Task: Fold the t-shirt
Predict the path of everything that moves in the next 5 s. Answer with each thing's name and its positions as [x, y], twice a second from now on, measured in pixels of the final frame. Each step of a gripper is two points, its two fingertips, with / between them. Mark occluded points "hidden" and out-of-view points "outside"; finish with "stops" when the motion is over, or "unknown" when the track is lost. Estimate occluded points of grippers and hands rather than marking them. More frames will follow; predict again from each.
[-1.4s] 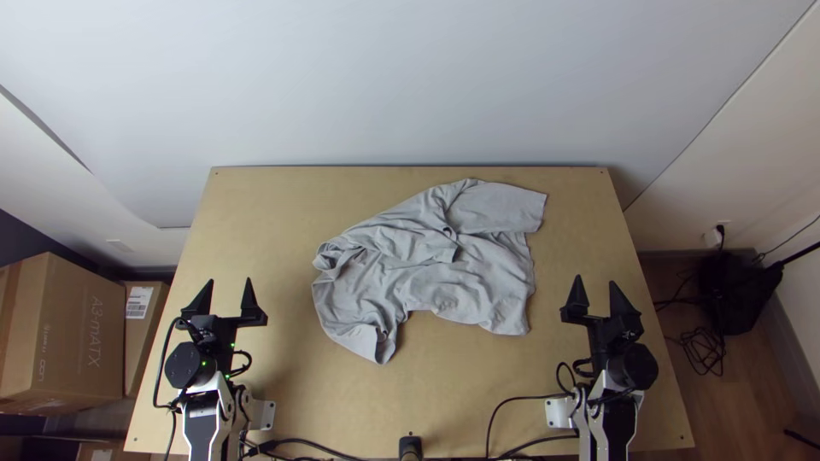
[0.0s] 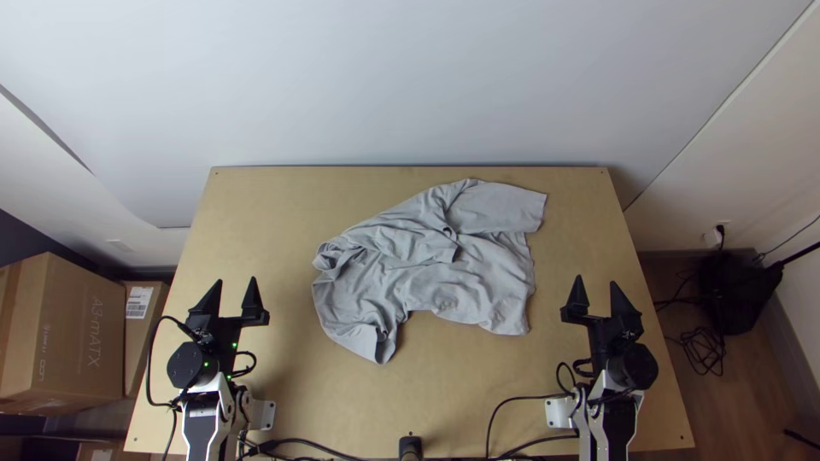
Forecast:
light grey t-shirt: [433, 265] [433, 265] [433, 265] [433, 265] [433, 265] [433, 265] [433, 265] [433, 265] [434, 265] [453, 248] [472, 231]
robot's left gripper: [224, 279]/[261, 278] [194, 267]/[237, 266] [167, 246]/[214, 243] [134, 261]/[184, 249] [128, 279]/[174, 259] [127, 281]/[172, 259] [138, 284]/[181, 262] [135, 279]/[180, 259] [138, 280]/[182, 260] [194, 271]/[235, 264] [284, 278]/[318, 291]
robot's right gripper: [577, 274]/[614, 281] [597, 255]/[643, 258] [586, 199]/[638, 190] [471, 213]/[513, 188] [387, 274]/[416, 242] [343, 304]/[369, 275] [312, 314]/[337, 285] [308, 320]/[332, 294] [313, 305]/[339, 281] [363, 200]/[397, 190] [466, 138]/[499, 145]

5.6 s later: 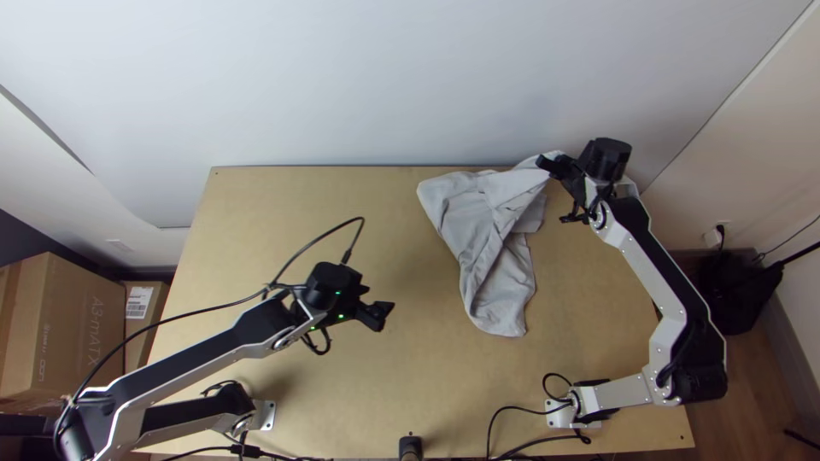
light grey t-shirt: [492, 234] [496, 241] [497, 242] [496, 242] [484, 230] [473, 215] [466, 250] stops
robot's left gripper: [370, 291]/[398, 310] [431, 304]/[459, 324] [454, 301]/[484, 318] [462, 301]/[492, 317] [403, 233]/[436, 242] [338, 191]/[375, 199] [372, 267]/[400, 280] [376, 257]/[404, 273] [346, 291]/[362, 329] [351, 308]/[359, 346] [354, 307]/[360, 343]
robot's right gripper: [543, 147]/[575, 161] [561, 159]/[593, 175] [563, 164]/[596, 180] [569, 166]/[602, 182] [575, 165]/[608, 183] [577, 143]/[615, 156] [556, 196]/[591, 209] stops

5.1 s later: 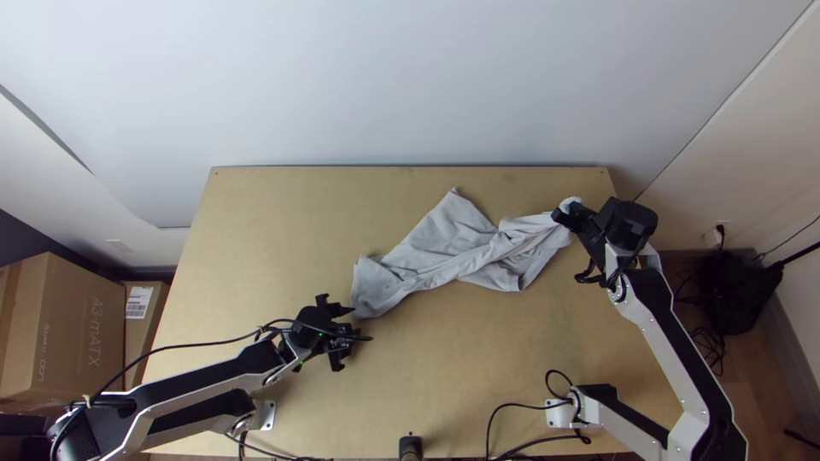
light grey t-shirt: [461, 254] [461, 253] [462, 249] [453, 229] [435, 183] [437, 152] [424, 219] [393, 327] [397, 340] [402, 313] [404, 285]
robot's left gripper: [356, 305]/[362, 340] [360, 294]/[368, 328] [338, 271]/[358, 300] [289, 202]/[326, 216] [208, 102]/[259, 107] [100, 48]/[166, 44] outside [110, 203]/[171, 202] [239, 243]/[275, 243] [254, 226]/[286, 223] [261, 188]/[291, 185]
robot's right gripper: [557, 193]/[590, 207] [561, 192]/[594, 206] [561, 197]/[594, 211] [563, 185]/[601, 198] [589, 80]/[634, 92] [646, 32]/[695, 44] [812, 160]/outside [597, 170]/[636, 171] [521, 226]/[549, 232] [505, 205]/[530, 215] [497, 164]/[522, 174]

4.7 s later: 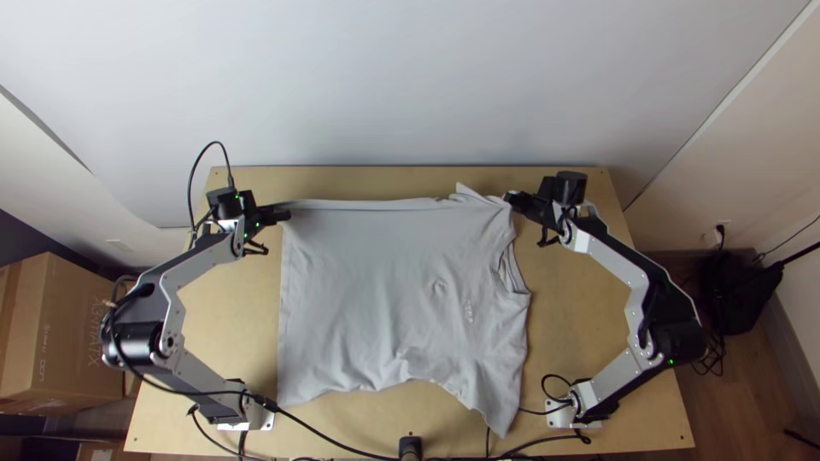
light grey t-shirt: [402, 300] [405, 276] [406, 261] stops
robot's left gripper: [256, 208]/[287, 204] [264, 177]/[293, 173] [254, 175]/[285, 168] [239, 178]/[272, 168] [220, 230]/[259, 224] [218, 253]/[256, 248] [222, 279]/[262, 278] [254, 330]/[289, 344] [269, 334]/[301, 349] [278, 347]/[310, 362] [287, 343]/[318, 359]
robot's right gripper: [500, 190]/[525, 200] [496, 152]/[520, 163] [515, 153]/[542, 165] [553, 184]/[583, 204] [537, 296]/[565, 314] [517, 310]/[544, 325] [501, 309]/[527, 321] [498, 308]/[524, 317] [504, 307]/[531, 317] [506, 307]/[532, 318] [512, 302]/[539, 314]

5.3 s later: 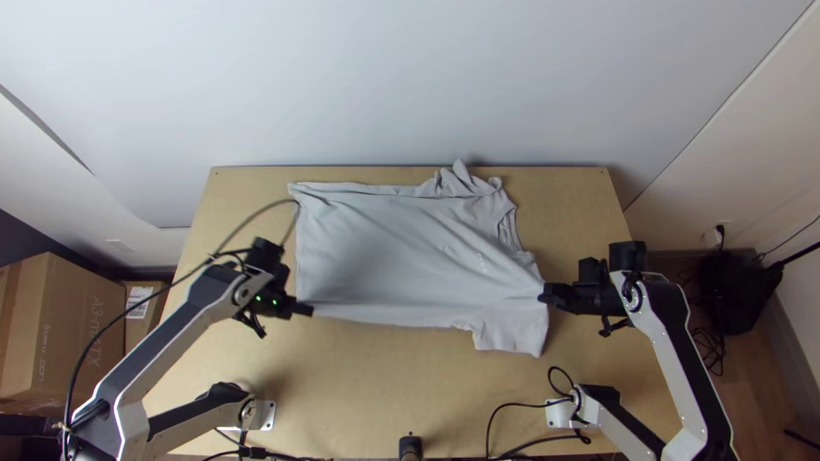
light grey t-shirt: [414, 256] [424, 224] [405, 163] [402, 180] [419, 286] [426, 337] [421, 322] [416, 308] [415, 294] [415, 281] [416, 275]
robot's left gripper: [275, 309]/[310, 317] [240, 228]/[280, 229] [173, 133]/[224, 129] [30, 91]/[102, 82] outside [180, 249]/[228, 246] [249, 236]/[284, 234] [267, 211]/[299, 209] [280, 193]/[309, 191] [280, 187]/[309, 182] [273, 193]/[303, 187]
robot's right gripper: [525, 292]/[552, 302] [544, 221]/[577, 225] [570, 106]/[612, 108] [701, 46]/[761, 44] outside [560, 216]/[597, 211] [534, 227]/[534, 227] [521, 198]/[521, 198] [510, 180]/[510, 180] [494, 164]/[519, 171] [502, 167]/[529, 175]

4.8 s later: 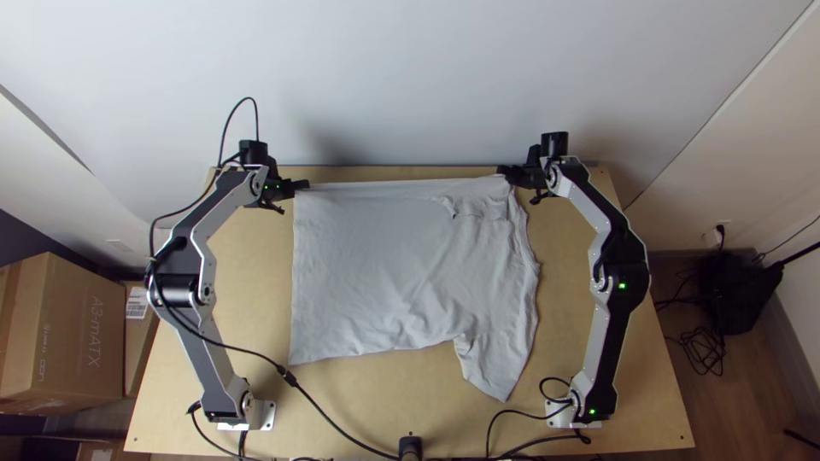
robot's left gripper: [277, 192]/[306, 187] [274, 214]/[304, 208] [274, 231]/[304, 225] [280, 253]/[311, 247] [259, 241]/[291, 235] [242, 246]/[278, 239] [237, 248]/[274, 242] [244, 259]/[281, 258] [264, 283]/[299, 295] [268, 292]/[301, 307] [271, 315]/[301, 336]
robot's right gripper: [497, 171]/[522, 178] [505, 178]/[532, 186] [505, 205]/[532, 214] [508, 223]/[534, 232] [541, 217]/[570, 230] [529, 308]/[561, 323] [513, 361]/[546, 371] [505, 368]/[538, 373] [499, 371]/[532, 374] stops

